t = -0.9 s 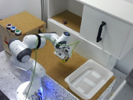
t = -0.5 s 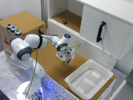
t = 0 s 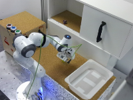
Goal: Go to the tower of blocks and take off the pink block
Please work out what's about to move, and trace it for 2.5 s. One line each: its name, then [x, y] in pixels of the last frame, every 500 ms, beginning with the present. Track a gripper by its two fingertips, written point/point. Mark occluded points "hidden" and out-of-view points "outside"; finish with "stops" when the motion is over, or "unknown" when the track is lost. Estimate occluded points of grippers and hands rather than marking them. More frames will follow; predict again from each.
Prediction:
gripper: [66, 57]/[66, 57] [59, 54]/[59, 54] [56, 53]/[56, 52] [58, 53]/[55, 51] [60, 54]/[54, 50] [60, 54]/[54, 50]

